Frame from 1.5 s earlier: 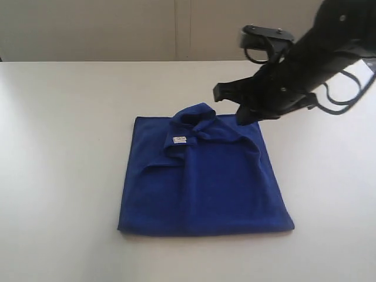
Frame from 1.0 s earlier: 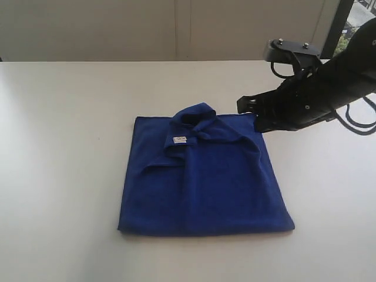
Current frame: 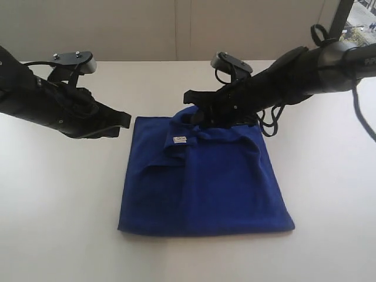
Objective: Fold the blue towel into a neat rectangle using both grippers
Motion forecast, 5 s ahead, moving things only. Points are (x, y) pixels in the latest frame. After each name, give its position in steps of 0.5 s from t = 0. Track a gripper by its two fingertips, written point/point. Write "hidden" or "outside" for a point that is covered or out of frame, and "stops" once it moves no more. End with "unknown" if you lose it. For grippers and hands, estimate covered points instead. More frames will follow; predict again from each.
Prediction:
robot's left gripper: (116, 132)/(118, 132) (119, 135)/(121, 135) (119, 134)/(121, 134) (119, 134)/(121, 134) (119, 134)/(121, 134) (118, 132)/(120, 132) (118, 131)/(120, 131) (120, 134)/(122, 134) (127, 136)/(129, 136) stops
robot's right gripper: (191, 121)/(199, 124) (184, 122)/(199, 130) (188, 122)/(202, 132) (193, 127)/(193, 127) (187, 118)/(199, 129) (187, 123)/(194, 130) (194, 126)/(194, 126) (252, 119)/(252, 119) (242, 131)/(247, 132) (232, 126)/(244, 131) (240, 133)/(252, 140)

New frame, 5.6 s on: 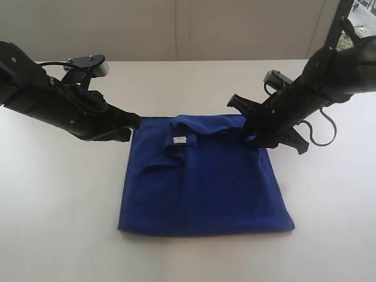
blue towel: (201, 177) (201, 177) (201, 177) (202, 177) (202, 175) (202, 175) (202, 175) (202, 175) (202, 175) (203, 169) (205, 162)
robot's left gripper: (127, 137)/(129, 137) (127, 138)/(129, 138) (127, 138)/(129, 138) (136, 135)/(137, 136) (194, 147)/(196, 148) (203, 134)/(209, 141) (199, 140)/(210, 155) (204, 136)/(206, 138) (192, 130)/(193, 132) (155, 86)/(157, 88) (130, 70)/(133, 71)
robot's right gripper: (237, 138)/(249, 146) (235, 136)/(246, 144) (238, 136)/(239, 137) (239, 124)/(240, 124) (250, 106)/(251, 106) (250, 108)/(251, 108) (251, 108)/(251, 108) (251, 108)/(251, 108) (251, 101)/(252, 101) (266, 90)/(267, 90) (289, 70)/(290, 70)

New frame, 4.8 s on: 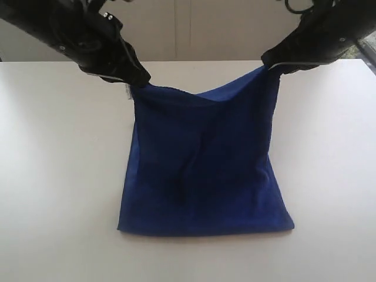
blue towel: (204, 161) (206, 164) (205, 166) (217, 177) (225, 170) (216, 182) (224, 173) (222, 162) (209, 155) (206, 151) (205, 148)
robot's left gripper: (143, 76)/(145, 78) (120, 70)/(122, 71) (99, 83)/(102, 83) (97, 97)/(100, 98) (113, 90)/(116, 90) (111, 83)/(114, 83) (113, 73)/(116, 73) (115, 78)/(118, 79) (120, 61)/(123, 62) (126, 57)/(129, 58) (131, 48)/(134, 49)
robot's right gripper: (281, 68)/(282, 68) (316, 87)/(317, 87) (341, 77)/(342, 76) (365, 100)/(366, 99) outside (339, 153)/(340, 153) outside (346, 98)/(346, 98) (314, 81)/(315, 81) (297, 69)/(298, 69) (288, 55)/(289, 54)

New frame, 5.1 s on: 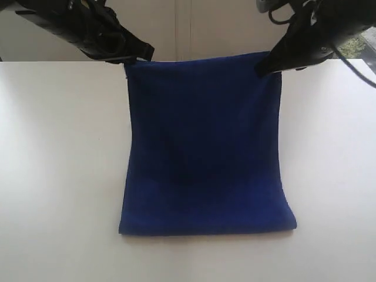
blue towel: (204, 147) (204, 156) (204, 165) (204, 169) (204, 172) stops
robot's left gripper: (134, 58)/(137, 59) (136, 75)/(139, 76) (141, 92)/(143, 92) (144, 101)/(146, 102) (120, 89)/(143, 93) (109, 94)/(111, 94) (111, 104)/(113, 104) (111, 101)/(112, 101) (157, 122)/(159, 122) (156, 141)/(158, 141) (151, 111)/(153, 112)
robot's right gripper: (284, 65)/(284, 64) (273, 80)/(273, 79) (257, 91)/(258, 90) (249, 104)/(249, 104) (240, 90)/(265, 77) (234, 85)/(234, 85) (242, 107)/(242, 107) (245, 102)/(245, 102) (244, 102)/(244, 102) (249, 104)/(249, 104) (253, 74)/(253, 74)

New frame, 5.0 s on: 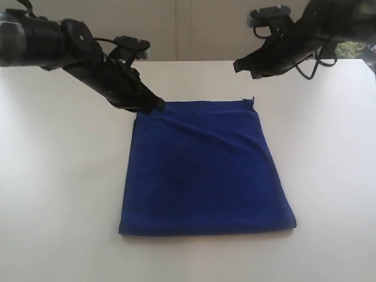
robot's left gripper: (151, 111)/(153, 112) (137, 148)/(139, 148) (139, 198)/(141, 199) (132, 204)/(134, 205) (126, 216)/(128, 217) (123, 216)/(125, 217) (117, 200)/(119, 201) (108, 176)/(110, 178) (124, 208)/(125, 211) (119, 211)/(121, 237) (123, 215)/(124, 241)
robot's right gripper: (253, 74)/(253, 74) (257, 130)/(257, 130) (266, 197)/(266, 197) (267, 191)/(267, 191) (271, 210)/(272, 210) (269, 213)/(269, 213) (267, 202)/(267, 202) (283, 201)/(283, 201) (286, 226)/(292, 213) (280, 236)/(286, 215) (277, 243)/(283, 223)

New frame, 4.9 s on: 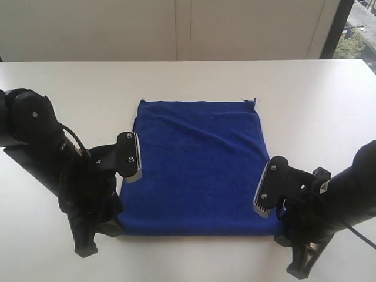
blue towel: (199, 172) (199, 172) (202, 178) (203, 182) (202, 174) (201, 151) (201, 140) (200, 144) stops
robot's left gripper: (120, 211)/(121, 237) (127, 225)/(128, 248) (127, 238)/(127, 241) (121, 227)/(121, 231) (126, 170)/(127, 173) (138, 104)/(140, 106) (146, 104)/(148, 106) (136, 94)/(152, 110) (124, 126)/(125, 127) (107, 131)/(109, 131) (117, 152)/(119, 152)
robot's right gripper: (277, 243)/(283, 223) (277, 245)/(282, 227) (280, 235)/(280, 234) (288, 250)/(288, 249) (280, 177)/(280, 176) (266, 111)/(266, 110) (258, 109)/(259, 108) (246, 103)/(267, 83) (265, 127)/(265, 127) (274, 131)/(275, 131) (268, 145)/(268, 145)

